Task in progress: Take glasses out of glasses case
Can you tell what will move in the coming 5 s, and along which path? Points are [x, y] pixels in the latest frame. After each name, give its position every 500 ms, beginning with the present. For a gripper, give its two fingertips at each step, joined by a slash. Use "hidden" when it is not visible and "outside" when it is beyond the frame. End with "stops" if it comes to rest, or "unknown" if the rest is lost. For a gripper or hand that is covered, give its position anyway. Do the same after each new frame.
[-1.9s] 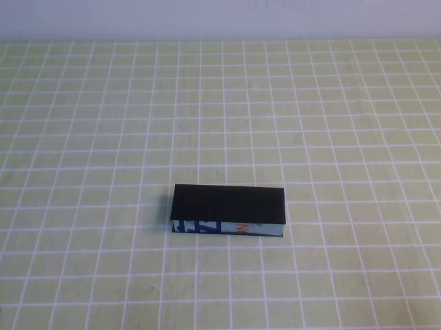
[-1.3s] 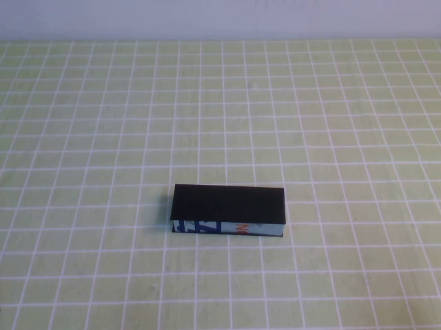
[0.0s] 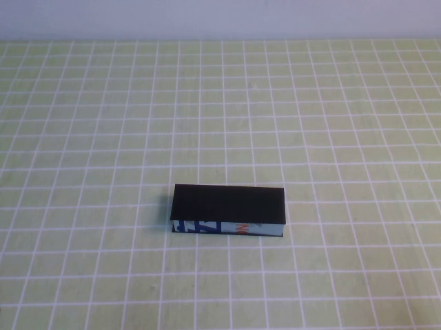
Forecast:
robot's left gripper: outside outside outside outside outside outside [14, 273]/[14, 273] [109, 186]/[109, 186] [168, 151]/[168, 151] [199, 155]/[199, 155] [197, 174]/[197, 174]
robot's right gripper: outside outside outside outside outside outside outside outside [382, 223]/[382, 223] [276, 244]/[276, 244] [242, 225]/[247, 218]

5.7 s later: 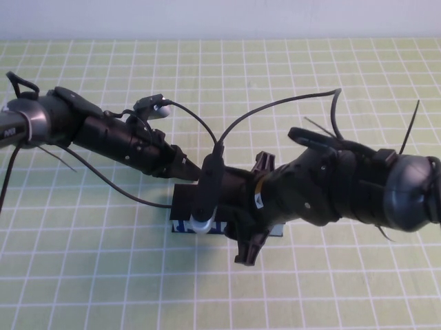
robot's left gripper: [198, 176]/[198, 176] [199, 177]/[199, 177] [199, 177]/[199, 177] [182, 154]/[182, 154] [166, 175]/[166, 175] [180, 185]/[180, 185] [185, 195]/[185, 195] stops
robot's right gripper: [230, 228]/[235, 203] [224, 224]/[228, 202] [223, 214]/[224, 207] [225, 195]/[226, 194] [229, 189]/[229, 188] [230, 184]/[230, 183] [228, 185]/[228, 184] [216, 204]/[220, 200] [230, 236]/[230, 236] [241, 185]/[241, 185] [256, 178]/[256, 178]

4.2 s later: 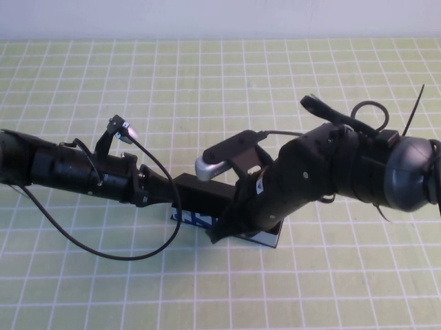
black glasses case with patterned sides: [229, 210] [232, 205] [234, 199] [236, 192] stops
robot's left gripper: [185, 195]/[185, 195] [185, 197]/[185, 197] [184, 198]/[184, 198] [184, 198]/[184, 198] [183, 189]/[183, 189] [181, 172]/[181, 172] [179, 179]/[179, 179] stops
robot's right gripper: [233, 225]/[233, 225] [251, 170]/[251, 170] [257, 179]/[257, 179] [246, 173]/[246, 173] [229, 212]/[229, 211] [226, 204]/[232, 195] [221, 203]/[231, 189] [226, 206]/[235, 192] [226, 211]/[235, 197] [226, 209]/[233, 197] [230, 210]/[234, 204]

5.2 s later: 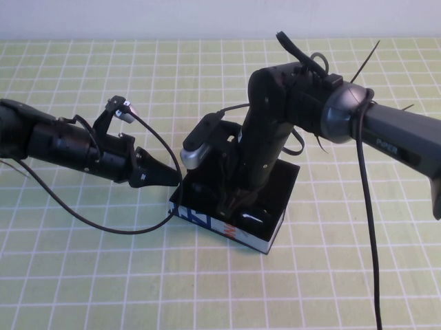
black glasses case with patterned sides: [236, 194] [228, 187] stops
black-framed glasses: [229, 206] [227, 189] [229, 147] [288, 176] [347, 205] [322, 223] [318, 225] stops
robot's left gripper: [179, 180]/[179, 180] [179, 178]/[179, 178] [172, 125]/[172, 125] [138, 78]/[138, 78] [131, 106]/[131, 106] [123, 125]/[123, 125] [112, 112]/[112, 112] [89, 140]/[89, 140] [42, 223]/[42, 223] outside outside
robot's right gripper: [230, 208]/[232, 205] [221, 185]/[222, 184] [228, 147]/[229, 146] [356, 119]/[358, 118] [341, 205]/[343, 205] [315, 221]/[322, 221] [321, 220]/[343, 220] [399, 245]/[399, 245] outside outside outside

